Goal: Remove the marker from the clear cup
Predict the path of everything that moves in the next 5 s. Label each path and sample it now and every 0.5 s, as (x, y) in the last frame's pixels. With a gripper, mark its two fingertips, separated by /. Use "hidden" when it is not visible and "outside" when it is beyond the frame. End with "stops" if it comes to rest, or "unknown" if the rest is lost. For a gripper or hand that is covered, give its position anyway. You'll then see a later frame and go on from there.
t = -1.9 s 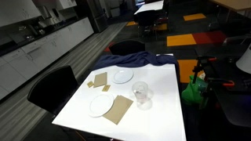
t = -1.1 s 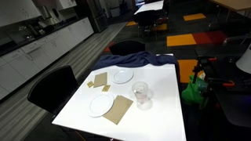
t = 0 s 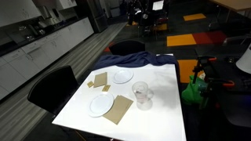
gripper: (130, 25)/(141, 25) (129, 41)/(146, 41) (133, 56)/(149, 55) (133, 57)/(149, 56) (134, 61)/(149, 63) (137, 66)/(151, 69) (138, 74)/(149, 78) (141, 80)/(147, 83) (138, 83)/(144, 85) (137, 85)/(143, 87) (136, 87)/(143, 90)

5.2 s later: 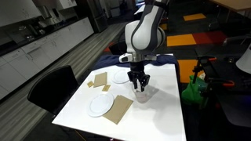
white marker with red cap: (141, 95) (140, 95) (140, 94) (134, 83) (132, 66) (141, 58) (149, 60) (151, 68) (150, 76) (149, 81) (149, 85)
gripper: (136, 88)/(142, 90) (135, 91)/(140, 93) (134, 91)/(137, 92) (131, 82)/(133, 84) (128, 64)/(131, 65) (138, 53)/(140, 55) (146, 57)/(148, 58) (148, 67)/(149, 68) (146, 75)/(147, 76) (144, 79)/(145, 80) (142, 78)/(144, 82)

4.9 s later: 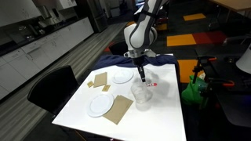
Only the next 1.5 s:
gripper: (143, 79)/(144, 81) (140, 75)/(142, 80) (137, 65)/(139, 71) (138, 57)/(141, 64)

